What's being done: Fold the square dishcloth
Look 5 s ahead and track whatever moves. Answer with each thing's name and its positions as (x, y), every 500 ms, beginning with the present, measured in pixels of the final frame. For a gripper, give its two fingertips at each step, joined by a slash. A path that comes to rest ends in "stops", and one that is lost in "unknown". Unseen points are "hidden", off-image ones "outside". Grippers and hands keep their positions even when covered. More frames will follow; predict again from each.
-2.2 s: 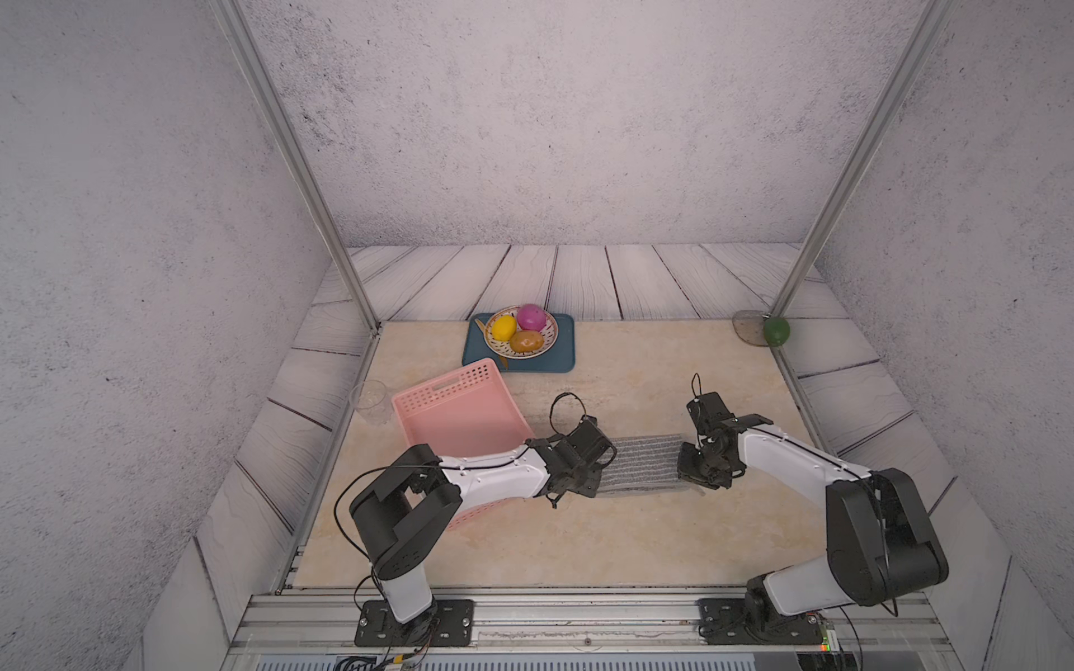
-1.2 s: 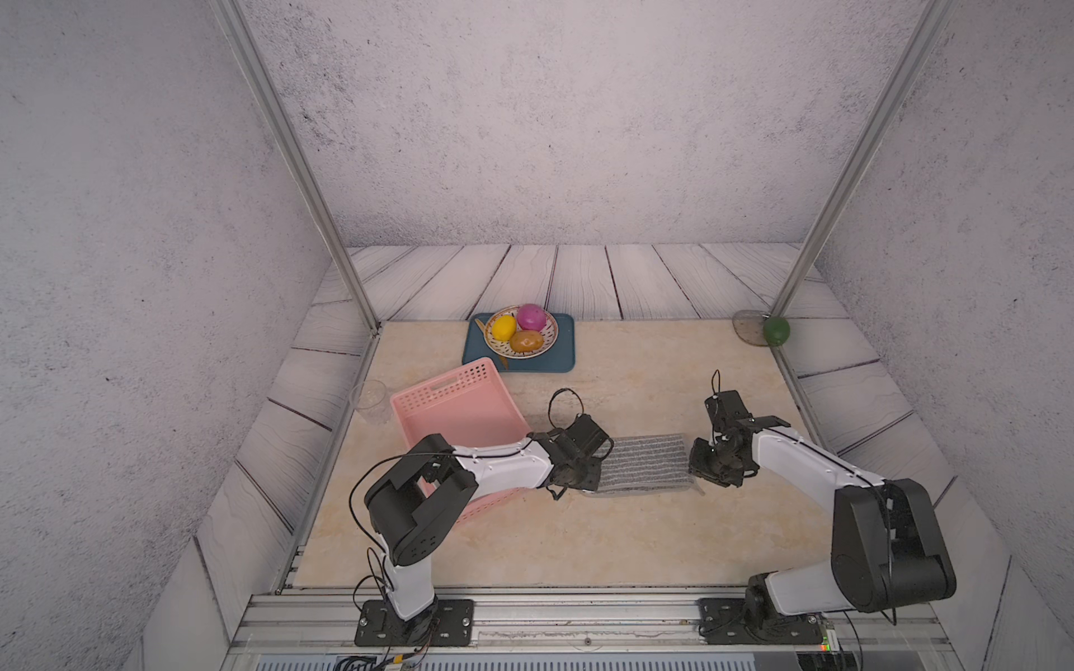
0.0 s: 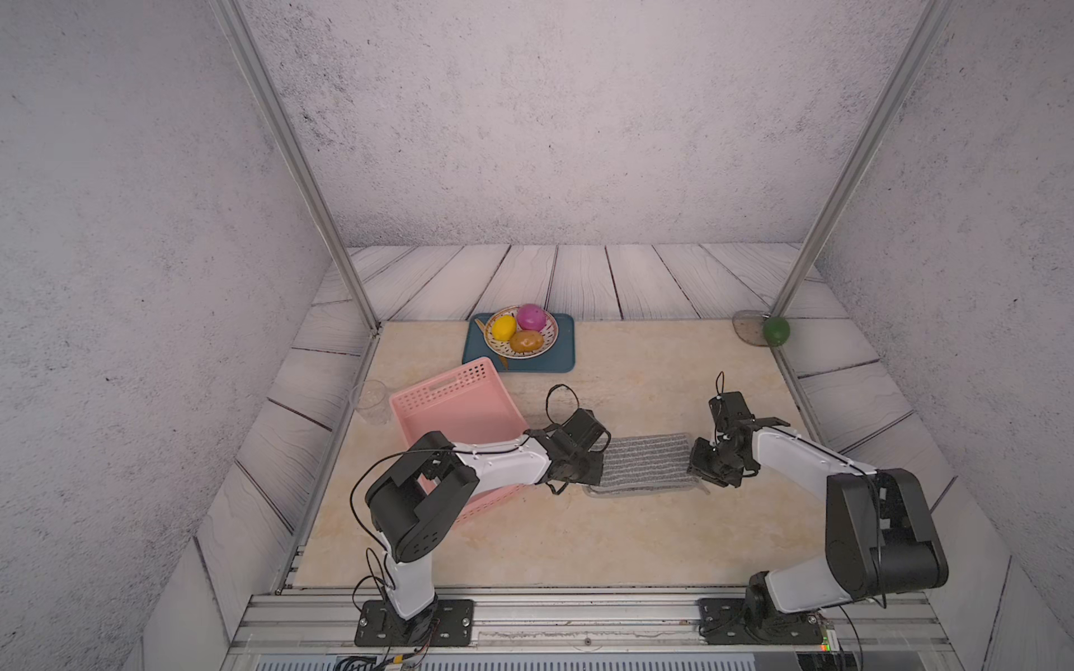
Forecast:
robot's left gripper: (592, 471)/(593, 471) (588, 469)/(589, 470) (583, 473)/(584, 473) (583, 473)/(585, 473) (582, 474)/(584, 474) (579, 470)/(581, 470) (573, 482)/(574, 482) (574, 488)/(576, 488) (581, 484)/(582, 484) (589, 467)/(590, 468) (585, 474)/(586, 474)

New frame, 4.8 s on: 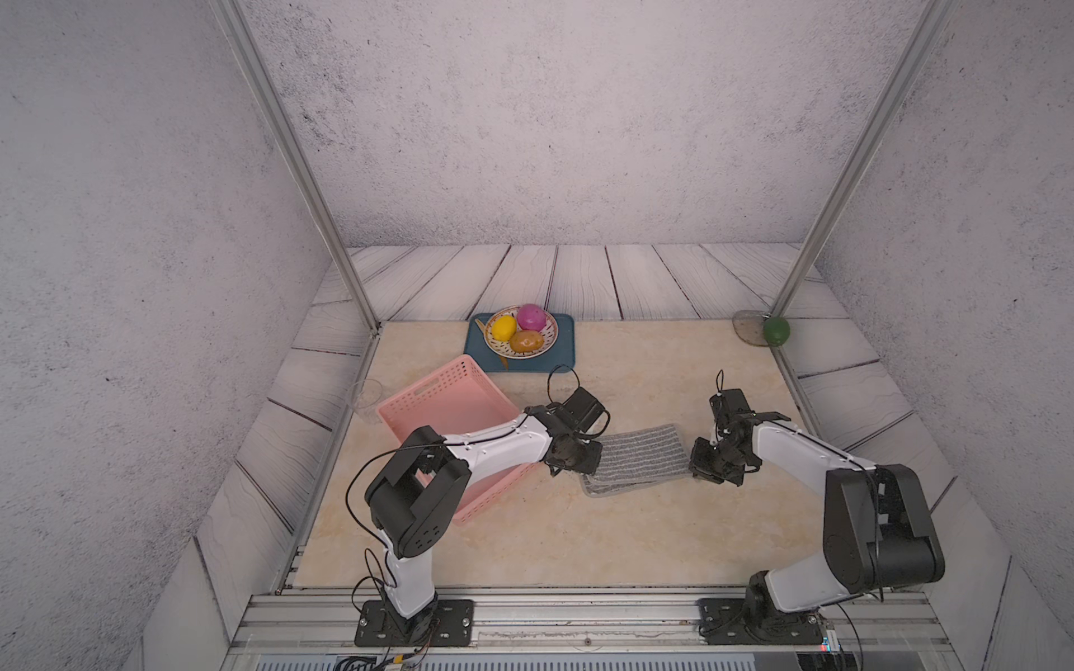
grey striped dishcloth: (634, 460) (634, 465) (636, 466) (639, 458) (639, 455) (640, 455) (642, 452) (645, 451) (648, 450) stops
robot's left gripper: (588, 465)/(589, 466) (584, 488)/(586, 489) (579, 494)/(592, 497) (579, 459)/(591, 462) (581, 447)/(592, 450) (593, 438)/(599, 439) (583, 439)/(593, 441) (586, 429)/(603, 433) (591, 447)/(609, 454) (581, 461)/(600, 468) (583, 465)/(600, 471)
robot's right gripper: (698, 476)/(698, 476) (698, 473)/(698, 473) (695, 473)/(702, 476) (695, 461)/(705, 465) (682, 437)/(687, 440) (678, 434)/(681, 435) (679, 430)/(681, 431) (691, 424)/(696, 427) (696, 457)/(708, 463) (693, 462)/(703, 467) (696, 460)/(697, 460)

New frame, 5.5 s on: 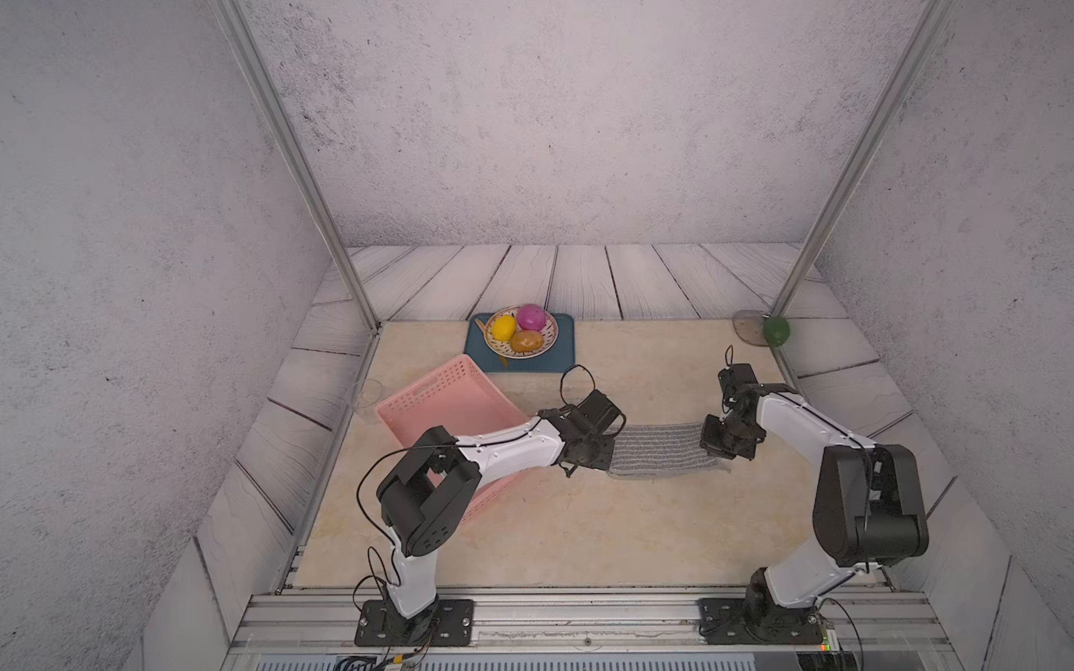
robot's left gripper: (587, 452)/(608, 457) (595, 456)/(613, 457) (607, 460)/(613, 460) stops
robot's right gripper: (713, 454)/(714, 454) (720, 454)/(720, 454) (712, 450)/(713, 450) (681, 445)/(681, 445) (649, 445)/(650, 445) (636, 447)/(637, 447) (633, 450)/(633, 450) (629, 455)/(629, 455) (626, 458)/(627, 459) (623, 459)/(631, 460) (631, 448)/(641, 449)

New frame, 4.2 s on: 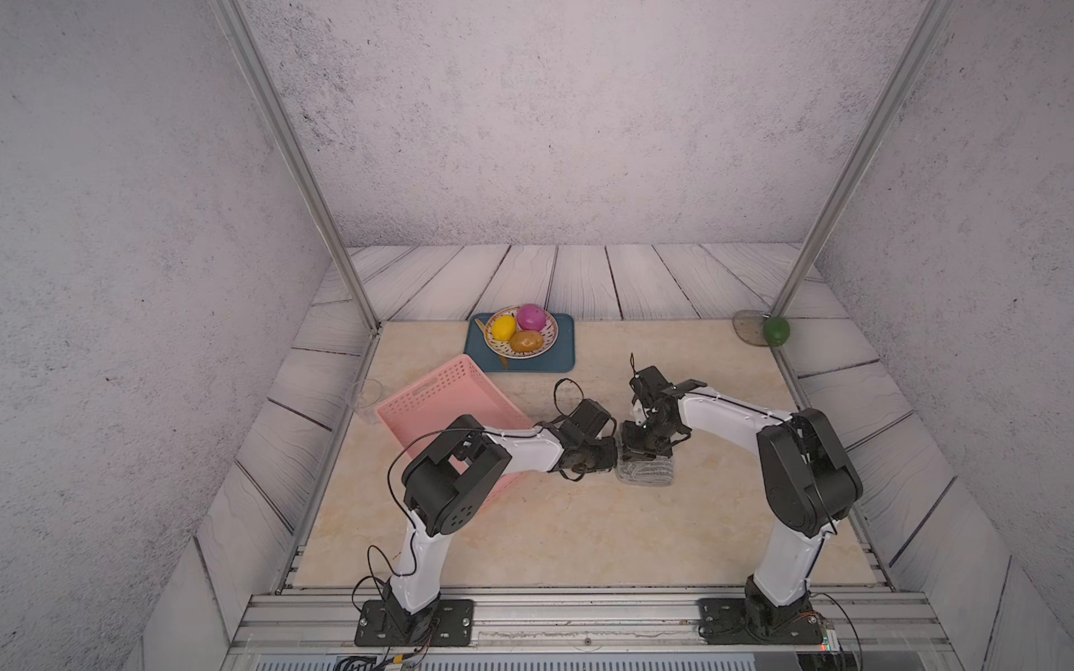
robot's left gripper: (615, 463)/(616, 463) (615, 463)/(616, 463) (614, 463)/(616, 463) (615, 463)/(616, 463) (615, 463)/(616, 463) (614, 463)/(616, 462) (614, 462)/(616, 462) (614, 462)/(616, 462) (608, 462)/(610, 462) (602, 449)/(604, 449) (645, 454)/(646, 455)
robot's right gripper: (626, 460)/(627, 460) (624, 455)/(632, 456) (628, 441)/(639, 442) (621, 450)/(632, 451) (626, 462)/(626, 462) (627, 467)/(627, 467) (628, 463)/(629, 463) (627, 470)/(628, 470) (622, 472)/(630, 472) (635, 452)/(641, 452) (664, 468)/(671, 469)

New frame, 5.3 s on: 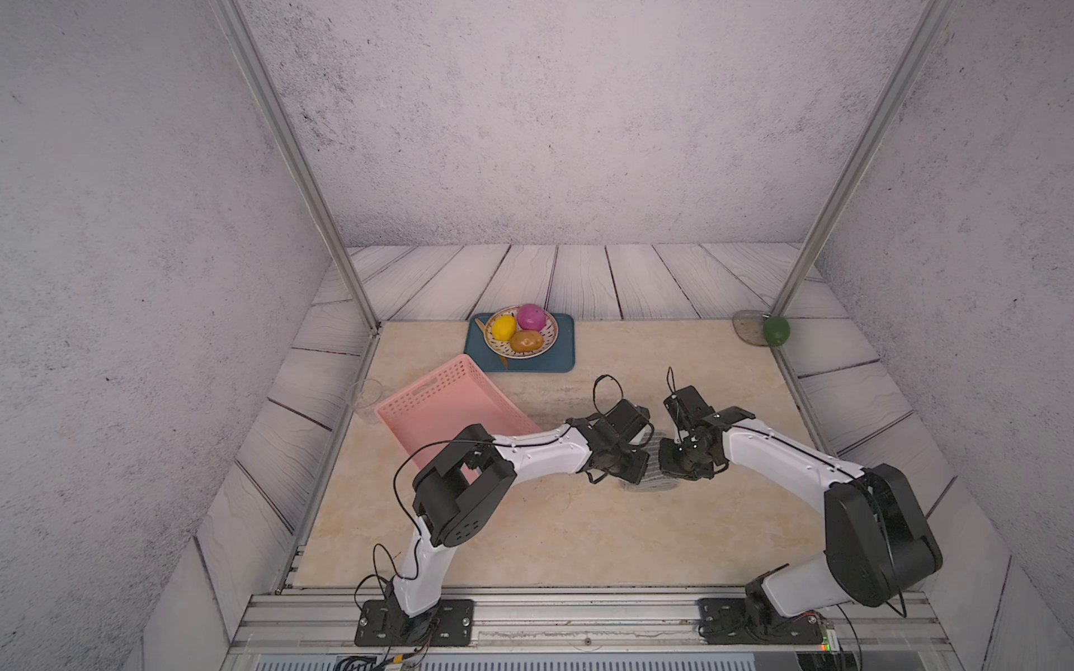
robot's left gripper: (639, 470)/(641, 471) (627, 473)/(629, 473) (627, 465)/(629, 465) (626, 440)/(628, 440) (616, 444)/(618, 444) (609, 440)/(610, 441) (592, 412)/(597, 413) (519, 369)/(563, 371) (438, 390)/(485, 385) (383, 413)/(428, 398) (394, 410)/(438, 404)
robot's right gripper: (667, 471)/(674, 472) (664, 478)/(670, 480) (664, 461)/(672, 463) (661, 433)/(669, 435) (659, 436)/(666, 438) (656, 431)/(663, 434) (659, 403)/(675, 407) (710, 371)/(750, 382) (747, 384)/(799, 402) (745, 400)/(796, 417) (739, 412)/(786, 427)

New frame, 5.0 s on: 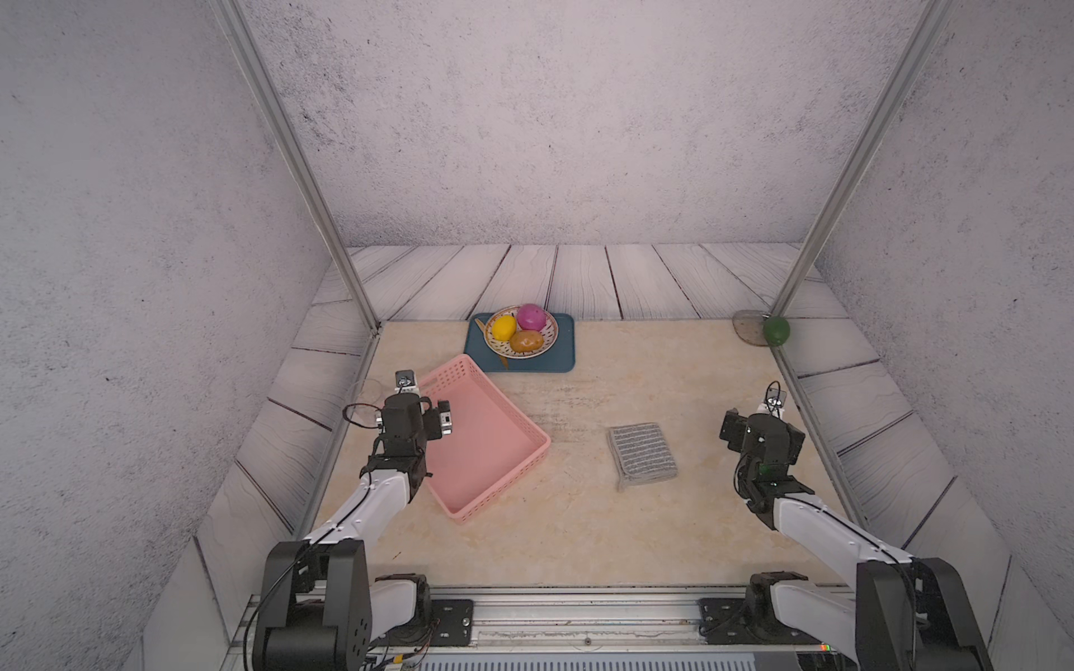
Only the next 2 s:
robot's left gripper: (394, 410)/(438, 404) (413, 406)/(455, 406) (421, 409)/(461, 411) (412, 410)/(452, 408) (412, 411)/(452, 408)
robot's right gripper: (739, 412)/(786, 427) (728, 411)/(773, 424) (714, 412)/(757, 421) (710, 405)/(751, 411) (709, 405)/(751, 411)

